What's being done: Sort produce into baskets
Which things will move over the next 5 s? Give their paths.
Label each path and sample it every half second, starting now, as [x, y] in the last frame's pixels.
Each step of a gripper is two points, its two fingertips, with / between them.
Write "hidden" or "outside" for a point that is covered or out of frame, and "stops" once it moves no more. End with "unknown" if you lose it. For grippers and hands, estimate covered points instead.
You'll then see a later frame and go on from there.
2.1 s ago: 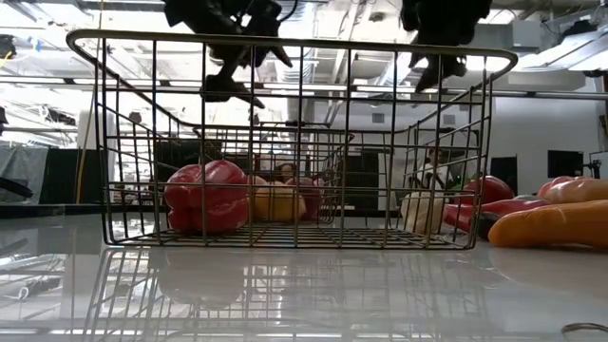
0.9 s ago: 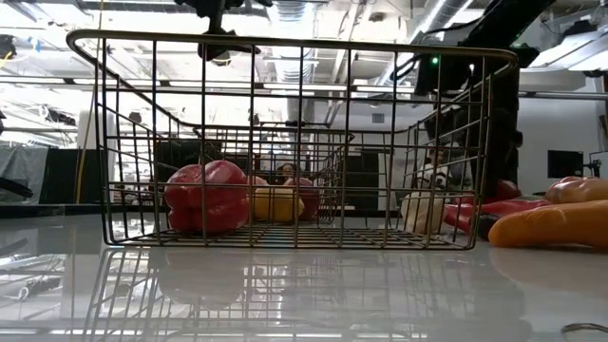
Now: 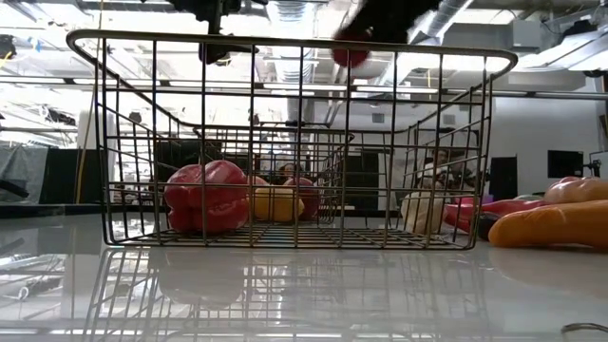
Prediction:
red tomato: [351, 48] [320, 93] [313, 156] [303, 170] [304, 171] [304, 171] [304, 171] [304, 171] [305, 172] [308, 176] [312, 180]
dark green vegetable: hidden hidden hidden hidden hidden hidden hidden [418, 133] [337, 67] hidden hidden
orange-red pumpkin: [574, 199] [574, 199] [574, 199] [574, 199] [574, 199] [576, 200] [588, 203] stops
robot's left gripper: [258, 50]/[267, 6] [247, 27]/outside [243, 31]/outside [246, 34]/outside [247, 30]/outside [245, 34]/outside [243, 39]/[253, 0] [242, 43]/[255, 6] [247, 34]/[260, 4] [243, 41]/[255, 9] [243, 42]/[256, 10]
robot's right gripper: [341, 38]/[351, 56] [301, 57]/[318, 81] [356, 74]/[371, 93] [475, 126]/[494, 138] [517, 156]/[529, 161] [529, 201]/[534, 200] [529, 216]/[528, 215] [407, 138]/[417, 146] [303, 57]/[316, 80] [368, 96]/[384, 119] [494, 153]/[463, 169]

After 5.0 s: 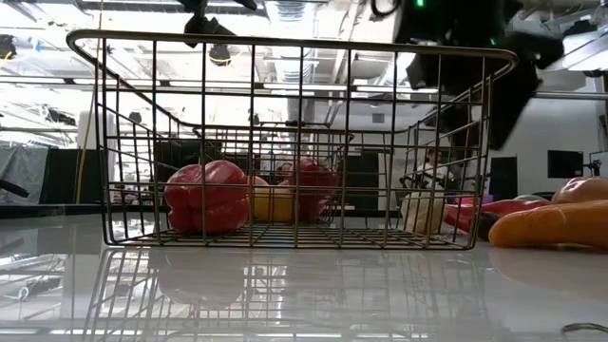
pale green vegetable: [528, 208] [532, 208] [491, 187] [377, 102] [327, 101] hidden hidden hidden hidden hidden hidden
yellow-brown potato: [588, 201] [594, 201] [592, 201] [588, 201] [588, 201] [588, 201] [588, 201] [588, 201] [589, 201] [597, 201] [517, 136]
robot's left gripper: [243, 42]/[256, 10] [242, 43]/[256, 12] [242, 42]/[256, 11] [245, 37]/[256, 3] [246, 31]/outside [245, 33]/outside [244, 36]/outside [244, 35]/outside [243, 36]/outside [240, 42]/[253, 10] [240, 42]/[253, 9]
robot's right gripper: [494, 153]/[463, 169] [549, 215]/[505, 215] [512, 207]/[485, 206] [364, 103]/[371, 111] [313, 48]/[323, 70] [356, 85]/[367, 107] [453, 127]/[462, 149] [541, 146]/[543, 166] outside/[552, 167] outside/[563, 210] outside/[551, 208]

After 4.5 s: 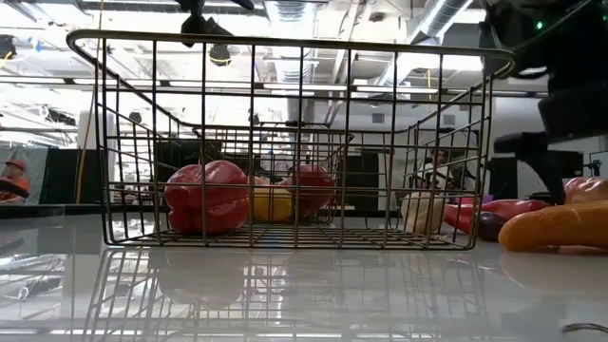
yellow-brown potato: [597, 201] [517, 136] [437, 70] [390, 61] [391, 137] [390, 194] [377, 197] [363, 199] [358, 199] stops
white garlic bulb: [423, 213] [423, 213] [423, 213] [423, 213] [423, 213] [423, 213] [423, 213] [419, 209] [410, 193] [390, 114] [350, 33]
wire basket: [293, 143] [293, 143] [293, 143] [293, 143] [293, 143] [293, 143] [293, 143] [288, 142] [279, 141] stops
red bell pepper: [207, 198] [207, 198] [207, 198] [207, 198] [207, 198] [207, 198] [207, 198] [203, 198] [195, 198] stops
robot's left gripper: [240, 42]/[253, 10] [240, 42]/[253, 9] [241, 40]/[254, 7] [245, 33]/[257, 1] [246, 32]/outside [245, 33]/[256, 1] [241, 39]/[254, 9] [235, 48]/[250, 20] [235, 48]/[250, 20] [241, 40]/[252, 5] [248, 28]/outside
robot's right gripper: outside/[563, 210] outside/[551, 208] [490, 129]/[464, 133] [376, 7]/[369, 48] [389, 31]/[384, 78] [457, 120]/[446, 140] [448, 192]/[425, 200] [435, 211]/[416, 213] [424, 179]/[418, 183] [405, 90]/[408, 101] [347, 15]/[348, 38]

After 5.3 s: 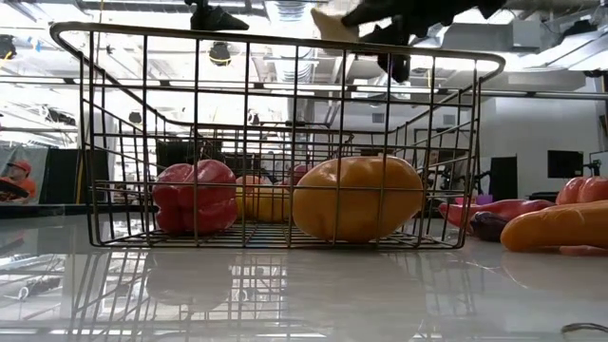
white garlic bulb: [335, 32] [377, 68] hidden [296, 211] [295, 211] [295, 211] [295, 211] [295, 211] [279, 209] [269, 209] [269, 209]
long red chili pepper: [496, 215] [496, 215] [496, 215] [496, 215] [501, 215] [484, 176] [423, 79] [372, 27] hidden hidden hidden
robot's left gripper: [249, 27]/outside [249, 25]/outside [249, 26]/outside [248, 27]/outside [246, 31]/[258, 1] [245, 32]/[257, 4] [245, 32]/[257, 4] [246, 28]/[259, 0] [247, 30]/[257, 0] [246, 32]/[255, 1] [244, 35]/[255, 6]
robot's right gripper: [347, 25]/[347, 52] [384, 50]/[383, 77] [422, 68]/[424, 114] [471, 140]/[471, 159] [457, 205]/[455, 212] [474, 221]/[470, 220] [401, 101]/[402, 105] outside [314, 24]/[316, 53] [430, 69]/[427, 94] [472, 142]/[466, 159]

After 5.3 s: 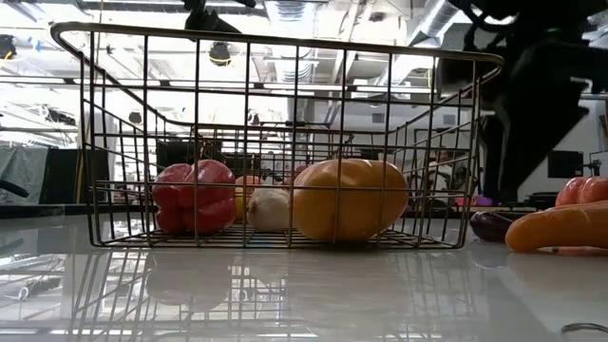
yellow-brown potato: [350, 200] [345, 198] [352, 188] [316, 198] stops
white garlic bulb: [269, 209] [262, 206] [258, 199] [247, 208] stops
orange carrot: [570, 227] [570, 227] [570, 227] [570, 227] [573, 228] [475, 128] [376, 28] hidden hidden hidden hidden
wire basket: [279, 141] [271, 133] [249, 123] [243, 139] stops
red bell pepper: [195, 198] [183, 192] [180, 192] [163, 197] stops
robot's left gripper: [243, 36]/[255, 7] [243, 37]/[254, 8] [244, 35]/[255, 4] [244, 35]/[255, 4] [244, 35]/[255, 5] [244, 35]/[254, 4] [247, 25]/outside [247, 22]/outside [246, 23]/outside [247, 23]/outside [251, 15]/outside
robot's right gripper: [501, 191]/[488, 198] [478, 226]/[471, 225] [452, 158]/[449, 166] [542, 143]/[517, 163] outside/[593, 238] [574, 149]/[558, 154] [380, 33]/[379, 56] [393, 67]/[393, 102] [470, 139]/[464, 160] [492, 193]/[487, 200] [487, 210]/[478, 212]

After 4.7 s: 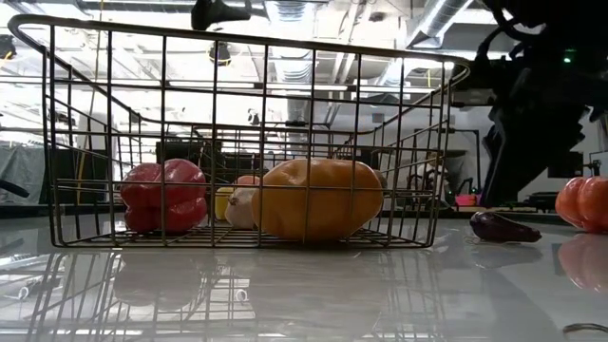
robot's right gripper: [489, 202]/[484, 206] [488, 214]/[475, 213] [491, 238]/[476, 233] [471, 181]/[468, 182] [364, 55]/[367, 65] [341, 34]/[347, 72] [448, 118]/[466, 136] [579, 157]/[583, 152] [596, 163]/[599, 156] [593, 191]/[596, 175] outside/[601, 187]

